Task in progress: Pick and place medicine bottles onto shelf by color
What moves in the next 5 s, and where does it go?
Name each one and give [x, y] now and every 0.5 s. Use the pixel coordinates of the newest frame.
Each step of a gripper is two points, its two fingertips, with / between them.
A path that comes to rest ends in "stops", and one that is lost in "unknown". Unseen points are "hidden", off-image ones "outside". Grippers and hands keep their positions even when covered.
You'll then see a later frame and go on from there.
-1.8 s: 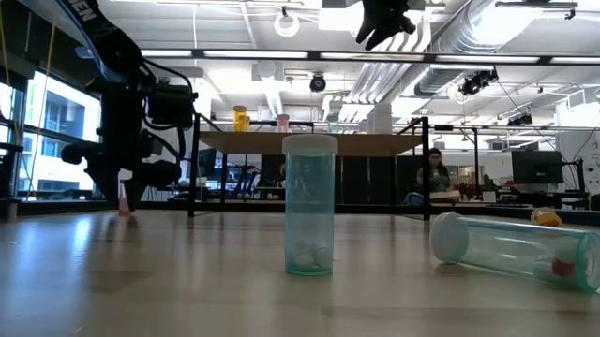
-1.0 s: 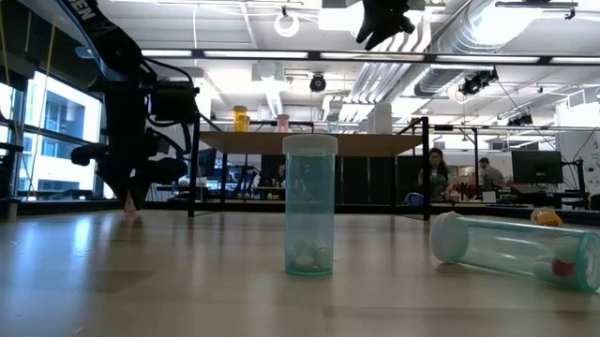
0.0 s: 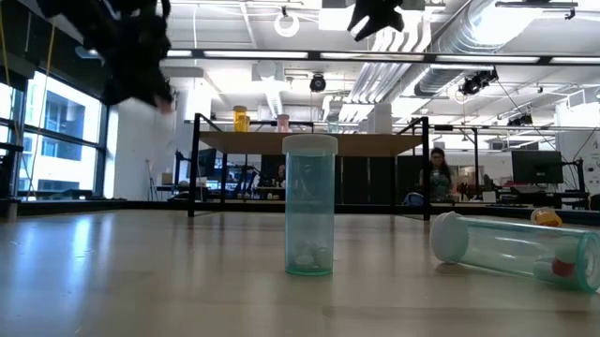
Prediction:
pink pill bottle: [164, 99] hidden hidden hidden hidden hidden hidden hidden hidden [248, 26] [253, 30]
robot's left gripper: [165, 114]/[169, 108] [204, 32]/[205, 23] outside outside outside outside outside outside [235, 8]/outside [249, 39]/[249, 31] [267, 51]/[269, 46]
robot's right gripper: [349, 32]/[356, 42] outside/[323, 0] outside outside outside outside outside outside outside outside outside

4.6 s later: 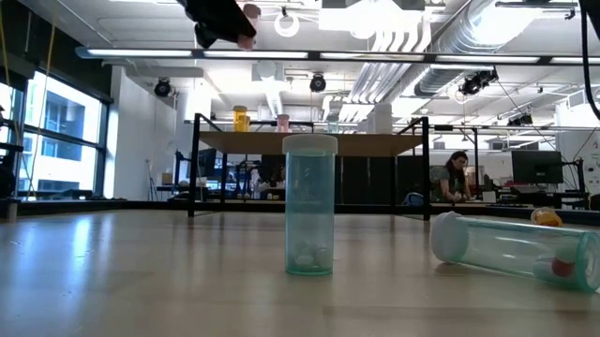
pink pill bottle: [248, 26] [255, 31] [261, 35] [264, 38] [265, 38] [265, 39] [282, 34] [307, 14] [303, 44] [289, 82] [284, 99]
robot's left gripper: [252, 44]/[253, 37] [269, 49]/[271, 44] [269, 50]/[271, 45] [268, 53]/[270, 48] [268, 53]/[270, 48] [268, 53]/[270, 48] [263, 57]/[270, 48] [249, 42]/[259, 32] [218, 8]/outside [206, 5]/outside [205, 7]/outside
robot's right gripper: outside outside outside/[266, 13] [262, 14]/[260, 28] [261, 19]/[260, 31] [261, 22]/[260, 29] [276, 29]/[276, 35] outside/[309, 1] [297, 40]/[300, 45] [283, 70]/[286, 74] [277, 82]/[280, 85]

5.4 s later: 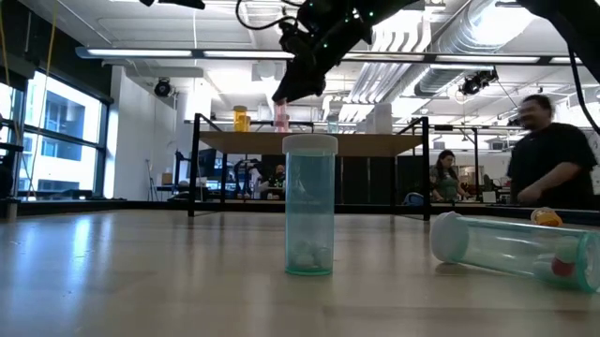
robot's left gripper: [205, 7]/outside [205, 8]/outside [204, 10]/[216, 3] [203, 13]/[214, 5] [203, 14]/[214, 6] [197, 25]/[208, 18] [204, 23]/[212, 12] [200, 24]/[206, 14] [196, 28]/[199, 17] [197, 25]/[198, 10] [197, 25]/[198, 9]
robot's right gripper: [274, 99]/[277, 102] [272, 110]/[275, 113] [274, 111]/[276, 114] [273, 111]/[277, 114] [271, 104]/[275, 108] [277, 73]/[281, 79] [302, 41]/[304, 52] [303, 54]/[311, 70] [366, 60]/[376, 80] [428, 13]/[440, 45] [513, 2]/[528, 53]

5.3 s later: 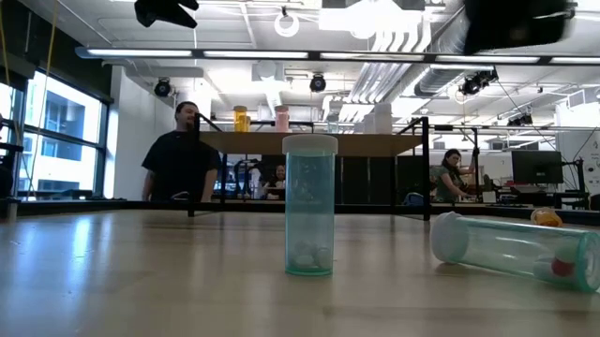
teal pill bottle: [309, 204] [309, 204] [309, 204] [309, 204] [310, 205] [293, 193] [262, 129] [290, 90] [324, 57] [339, 54] [337, 79]
robot's left gripper: [196, 26]/[197, 10] [195, 27]/[196, 11] [195, 27]/[196, 11] [195, 27]/[197, 11] [195, 27]/[197, 11] [196, 26]/[198, 10] [195, 24]/[195, 11] [195, 23]/[195, 11] [193, 27]/[197, 16] [202, 23]/[211, 17] [206, 49]/[217, 45]
robot's right gripper: [460, 5]/[478, 64] [369, 88]/[360, 122] [339, 115]/[319, 137] [311, 164]/[293, 175] [314, 167]/[303, 175] [286, 162]/[288, 172] [255, 106]/[264, 115] [284, 57]/[292, 62] [331, 23]/[338, 28] [334, 35]/[339, 40] [335, 57]/[339, 61]

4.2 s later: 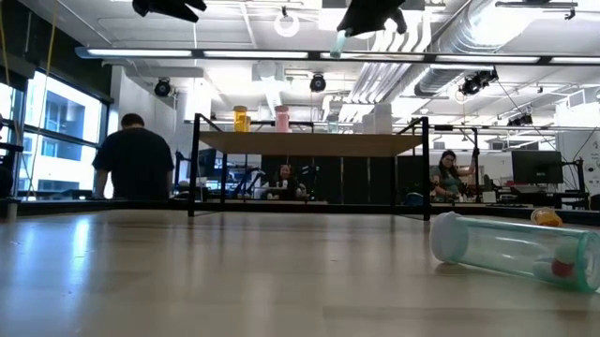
teal pill bottle: [340, 41] [338, 66] [336, 91] [334, 111] [333, 115] stops
robot's left gripper: [198, 22]/[204, 12] [204, 37]/[215, 33] [207, 52]/[218, 48] [207, 52]/[219, 48] [207, 53]/[218, 48] [207, 53]/[218, 48] [207, 53]/[218, 48] [207, 53]/[218, 48] [207, 53]/[218, 48] [207, 53]/[218, 48] [209, 48]/[220, 43]
robot's right gripper: [337, 29]/[343, 33] [339, 35]/[343, 39] [331, 76]/[334, 80] [328, 107]/[331, 110] [330, 112]/[333, 115] [327, 111]/[331, 113] [328, 111]/[332, 114] [328, 112]/[334, 115] [328, 110]/[334, 114] [325, 96]/[331, 101] [325, 66]/[331, 75]

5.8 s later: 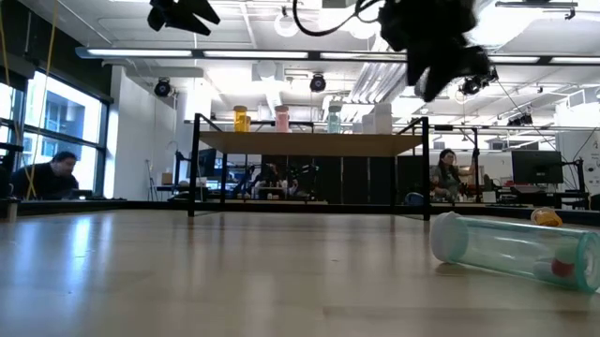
robot's left gripper: [210, 34]/[219, 24] [215, 30]/[221, 17] [216, 28]/[222, 14] [217, 27]/[222, 13] [217, 27]/[222, 13] [217, 28]/[222, 13] [217, 28]/[222, 13] [217, 28]/[222, 13] [217, 28]/[222, 13] [217, 28]/[222, 13] [219, 24]/[222, 7]
robot's right gripper: [410, 90]/[424, 104] [527, 64]/[556, 81] outside outside outside outside outside outside outside outside outside

